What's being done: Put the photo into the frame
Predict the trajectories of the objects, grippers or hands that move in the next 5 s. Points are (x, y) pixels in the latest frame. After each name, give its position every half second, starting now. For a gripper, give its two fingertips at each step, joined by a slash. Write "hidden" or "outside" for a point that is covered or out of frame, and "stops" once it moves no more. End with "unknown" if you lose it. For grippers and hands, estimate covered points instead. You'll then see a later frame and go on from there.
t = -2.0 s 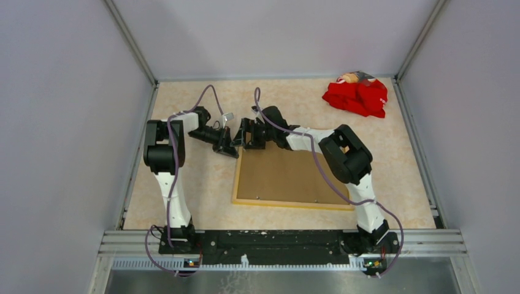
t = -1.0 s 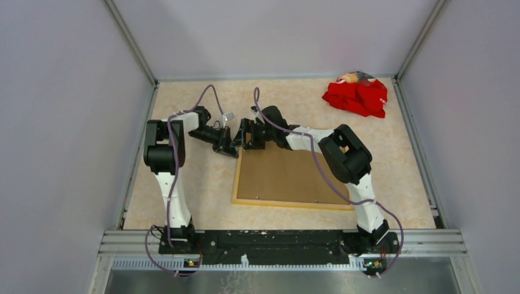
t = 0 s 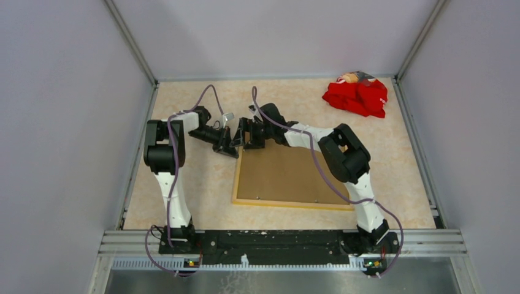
yellow picture frame with photo: (294, 166) (294, 166) (294, 166) (294, 167) (294, 167) (288, 160) (286, 157) stops
robot's left gripper: (238, 156)/(238, 156) (231, 153)/(235, 153) (218, 139)/(227, 146) (217, 138)/(224, 146) (220, 144)/(225, 157) (218, 157)/(220, 181) (228, 156)/(225, 178) (235, 158)/(232, 164) (235, 153)/(233, 159) (233, 151)/(232, 157) (231, 125)/(230, 150)
robot's right gripper: (230, 147)/(244, 149) (257, 168)/(272, 159) (277, 214)/(287, 196) (281, 210)/(287, 198) (280, 201)/(281, 199) (261, 181)/(262, 179) (258, 176)/(259, 174) (258, 172)/(260, 170) (263, 174)/(276, 154) (285, 178)/(290, 165) (280, 165)/(286, 152)

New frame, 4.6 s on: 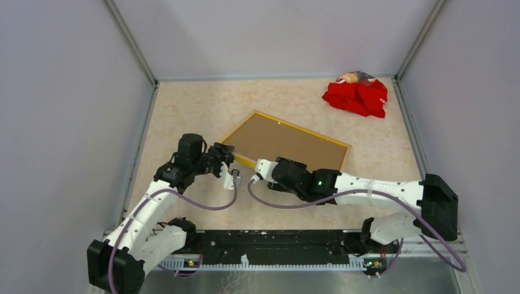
yellow picture frame with photo: (288, 150) (286, 154) (284, 158) (284, 158) (284, 158) (282, 156) (280, 153) (278, 157) (277, 158) (276, 155) (274, 148)
robot's left gripper: (234, 147)/(232, 158) (225, 113)/(229, 139) (204, 115)/(214, 139) (208, 131)/(213, 155) (209, 136)/(212, 160) (211, 142)/(212, 166) (223, 150)/(220, 168) (233, 151)/(227, 166) (236, 150)/(232, 157) (235, 146)/(234, 150) (233, 140)/(232, 145)
robot's right gripper: (287, 177)/(291, 164) (269, 145)/(274, 137) (265, 119)/(271, 114) (261, 187)/(268, 180) (256, 188)/(261, 183) (257, 183)/(258, 183) (257, 175)/(258, 174) (259, 177)/(260, 177) (261, 178)/(261, 177) (263, 165)/(273, 152) (271, 181)/(278, 162)

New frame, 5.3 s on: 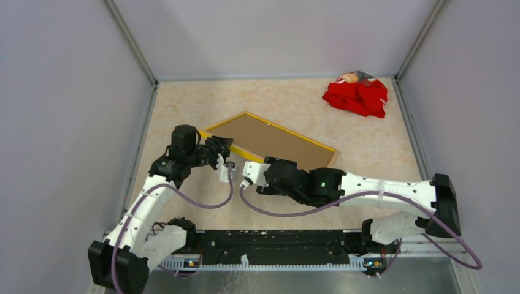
yellow picture frame with photo: (272, 147) (272, 146) (269, 143) (263, 132) (277, 115) (276, 133) (271, 153) (272, 152) stops
robot's left gripper: (232, 141)/(231, 146) (232, 140)/(231, 145) (232, 136)/(231, 148) (207, 88)/(218, 113) (198, 93)/(212, 114) (200, 101)/(213, 120) (196, 109)/(211, 124) (197, 115)/(212, 129) (194, 120)/(210, 132) (190, 121)/(207, 131) (194, 137)/(212, 140)
robot's right gripper: (274, 178)/(278, 163) (276, 166)/(279, 157) (276, 162)/(277, 157) (267, 141)/(270, 137) (282, 101)/(287, 99) (309, 116)/(313, 116) (307, 152)/(309, 153) (311, 152)/(313, 154) (306, 149)/(309, 151) (307, 144)/(322, 153) (347, 137)/(370, 146)

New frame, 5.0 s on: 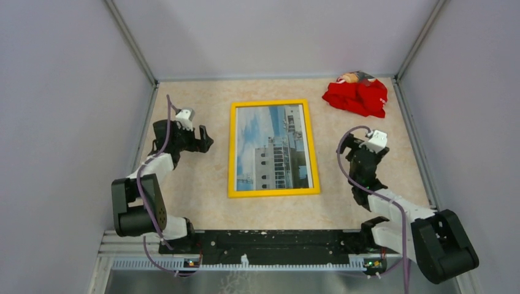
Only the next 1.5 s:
robot's right gripper: (348, 138)/(371, 146) (363, 141)/(386, 151) (357, 140)/(381, 146) (356, 139)/(380, 145)

